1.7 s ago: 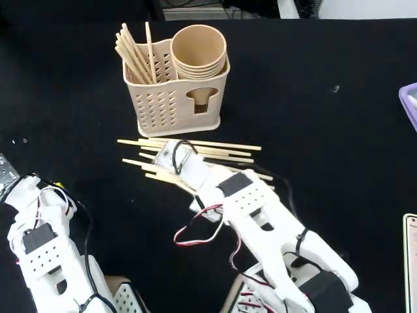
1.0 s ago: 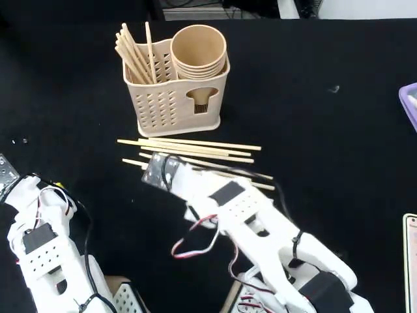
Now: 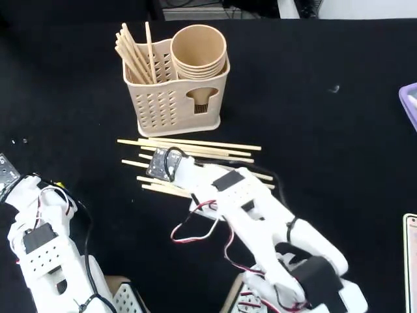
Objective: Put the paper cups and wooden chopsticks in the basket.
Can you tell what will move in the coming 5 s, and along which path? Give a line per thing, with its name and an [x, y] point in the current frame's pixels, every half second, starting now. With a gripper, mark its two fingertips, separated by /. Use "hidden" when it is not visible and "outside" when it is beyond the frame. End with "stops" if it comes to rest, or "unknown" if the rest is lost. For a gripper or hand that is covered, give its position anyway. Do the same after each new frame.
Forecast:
wooden chopstick: [195, 190] [195, 190] [195, 190] [194, 188] [194, 187] [195, 189] [196, 193] [197, 197] [194, 196] [189, 194] [172, 128]
wooden chopstick: [206, 201] [204, 206] [202, 209] [202, 210] [202, 210] [201, 211] [199, 212] [198, 214] [195, 206] [192, 196] [174, 128]
right gripper: [203, 202]/[210, 188] [200, 206]/[208, 191] [198, 210]/[206, 193] [197, 209]/[206, 190] [197, 209]/[206, 188] [197, 211]/[206, 190] [198, 213]/[206, 194] [199, 216]/[205, 197] [197, 209]/[203, 195] [195, 201]/[199, 193] [166, 128]/[176, 121]

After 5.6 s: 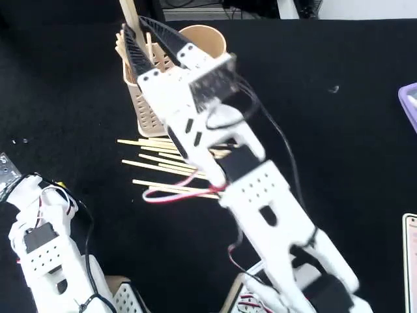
wooden chopstick: [139, 36] [139, 57] [139, 75] [139, 81] stops
wooden chopstick: [141, 36] [143, 55] [146, 71] [150, 74] stops
wooden chopstick: [192, 189] [192, 189] [192, 189] [192, 189] [192, 189] [192, 189] [192, 189] [194, 191] [195, 194] [189, 200] [171, 192]
wooden chopstick: [209, 196] [209, 196] [209, 196] [209, 196] [209, 196] [209, 196] [209, 196] [210, 197] [207, 194] [194, 199] [168, 194]
left gripper: [53, 188]/[60, 183] [53, 185]/[60, 180] [56, 182]/[62, 178] [73, 181]/[81, 179] [113, 188]/[122, 191] [147, 188]/[156, 203] [174, 185]/[183, 204] [183, 182]/[193, 202] [190, 190]/[194, 199] [183, 198]/[186, 204] [157, 194]/[159, 201]
right gripper: [124, 25]/[139, 17] [131, 27]/[150, 23] [152, 43]/[175, 40] [222, 113]/[246, 105] [255, 175]/[273, 175] [263, 177]/[281, 179] [268, 176]/[286, 179] [264, 176]/[283, 178] stops

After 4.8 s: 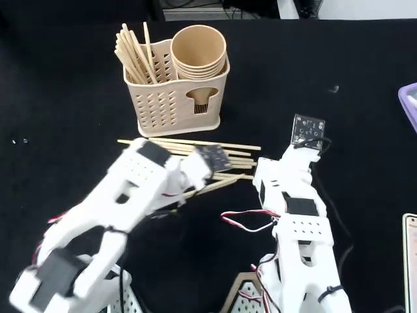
wooden chopstick: [182, 196] [155, 185] [149, 129] [143, 72] [143, 30] [144, 47] [144, 74] stops
wooden chopstick: [180, 198] [149, 188] [146, 131] [143, 73] [145, 30] [145, 52] [147, 74] stops
left gripper: [174, 196]/[177, 203] [130, 192]/[134, 198] [131, 128]/[136, 131] [131, 64]/[139, 65] [136, 16]/[145, 15] [139, 44]/[154, 42] [101, 50]/[119, 46] [88, 110]/[103, 105] [84, 150]/[97, 145] [88, 154]/[102, 150] [89, 155]/[102, 151]
right gripper: [263, 176]/[281, 178] [262, 177]/[280, 179] [262, 177]/[280, 179] [262, 177]/[280, 179] [262, 177]/[280, 179] [262, 177]/[280, 179] [262, 177]/[280, 179] [253, 178]/[272, 176] [247, 180]/[266, 175] [232, 185]/[249, 177] [215, 193]/[229, 181]

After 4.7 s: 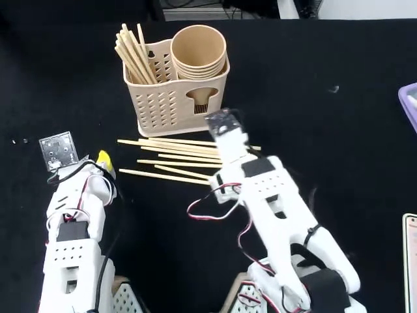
wooden chopstick: [177, 179] [177, 179] [178, 178] [178, 176] [181, 168] [194, 164] [190, 171] [186, 188] [191, 185] stops
wooden chopstick: [211, 178] [211, 178] [211, 177] [212, 177] [212, 176] [211, 177] [209, 185] [196, 209] [198, 215] stops
wooden chopstick: [194, 164] [194, 164] [194, 164] [194, 165] [194, 166] [193, 167] [190, 171] [177, 201] [178, 201] [177, 202] [176, 205]
left gripper: [89, 155]/[102, 151] [89, 155]/[102, 151] [89, 155]/[102, 151] [89, 155]/[102, 151] [89, 155]/[102, 151] [89, 155]/[102, 151] [89, 155]/[102, 151] [89, 155]/[102, 151] [89, 155]/[102, 151] [86, 156]/[99, 152] [75, 159]/[88, 153]
right gripper: [223, 188]/[239, 178] [210, 197]/[222, 183] [210, 197]/[222, 183] [211, 194]/[222, 180] [218, 192]/[229, 179] [224, 187]/[234, 175] [223, 192]/[231, 182] [216, 220]/[225, 206] [216, 222]/[225, 208] [187, 216]/[197, 201] [170, 213]/[178, 201]

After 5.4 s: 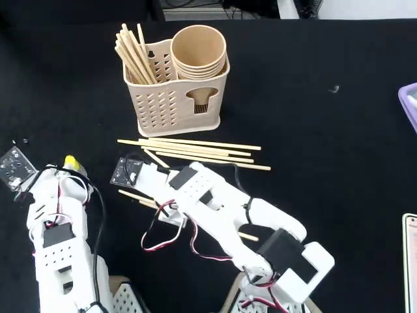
wooden chopstick: [198, 220] [195, 215] [194, 222] [194, 222] [194, 221] [194, 189] [152, 73] [153, 36] [149, 49] [151, 65] [152, 72]
wooden chopstick: [175, 210] [172, 196] [174, 200] [170, 205] [167, 210] [168, 171] [144, 52] [150, 20] [147, 40] [143, 72] [141, 85]
right gripper: [171, 214]/[175, 207] [176, 200]/[180, 194] [174, 197]/[185, 184] [168, 206]/[176, 196] [162, 215]/[166, 207] [173, 181]/[177, 173] [135, 55]/[147, 48] [137, 0]/[151, 0] [135, 23]/[147, 18] [151, 47]/[170, 39] [191, 119]/[211, 109]

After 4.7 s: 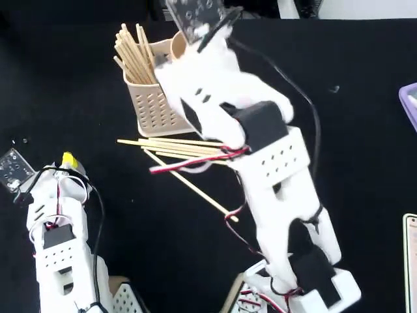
wooden chopstick: [191, 185] [191, 185] [191, 185] [191, 185] [191, 185] [191, 185] [191, 185] [191, 185] [187, 184] [177, 182] [159, 111]
wooden chopstick: [214, 161] [214, 161] [214, 161] [213, 171] [213, 180] [185, 180] [186, 189] [187, 192] [184, 190] [177, 186] [160, 116]
right gripper: [157, 57]/[179, 48] [211, 155]/[229, 144] [233, 169]/[244, 154] [236, 182]/[246, 167] [238, 196]/[248, 179] [215, 202]/[225, 187] [207, 205]/[217, 190] [201, 204]/[210, 190] [196, 201]/[203, 190] [194, 197]/[198, 190] [171, 133]/[179, 127]

